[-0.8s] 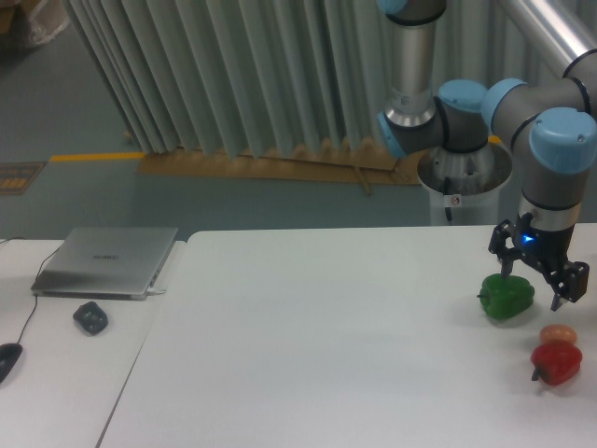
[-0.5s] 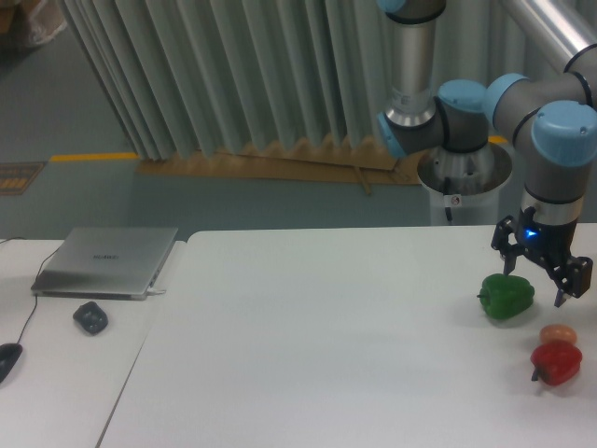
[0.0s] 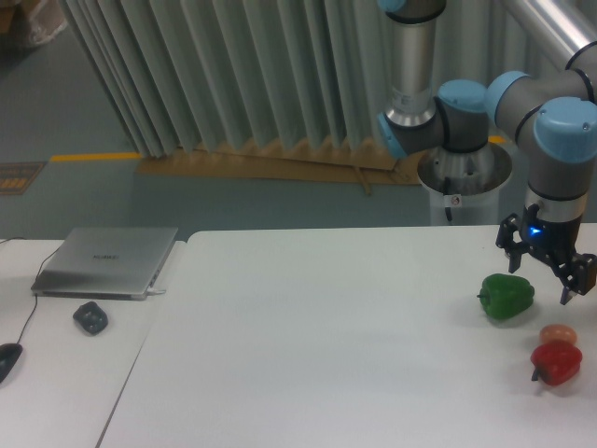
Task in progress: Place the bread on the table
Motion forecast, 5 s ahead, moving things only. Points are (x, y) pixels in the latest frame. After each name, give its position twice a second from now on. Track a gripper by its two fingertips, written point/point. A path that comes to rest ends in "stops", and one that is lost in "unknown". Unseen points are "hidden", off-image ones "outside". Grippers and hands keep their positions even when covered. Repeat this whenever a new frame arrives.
black two-finger gripper: (512, 272)/(563, 303) (515, 271)/(566, 303) (517, 271)/(568, 302) (517, 271)/(568, 302) (535, 264)/(578, 295) (572, 252)/(595, 280) outside outside outside outside outside

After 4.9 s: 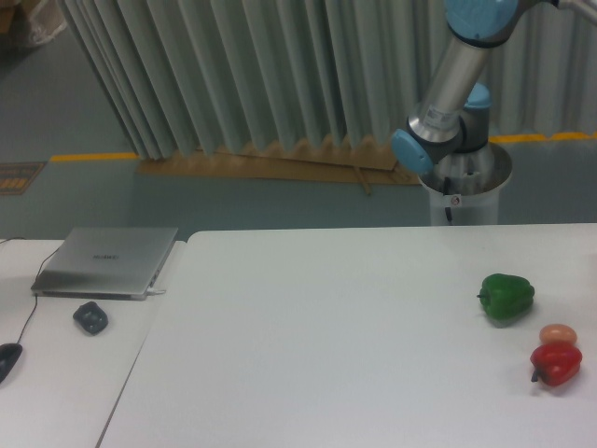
golden bread loaf: hidden hidden hidden hidden hidden hidden (517, 310) (478, 312) (469, 308) (464, 320) (460, 343)
black two-finger gripper: outside outside outside outside outside outside (517, 297)/(531, 303) (474, 301)/(499, 315) (462, 299)/(505, 326) (459, 298)/(512, 328) (464, 298)/(517, 327)

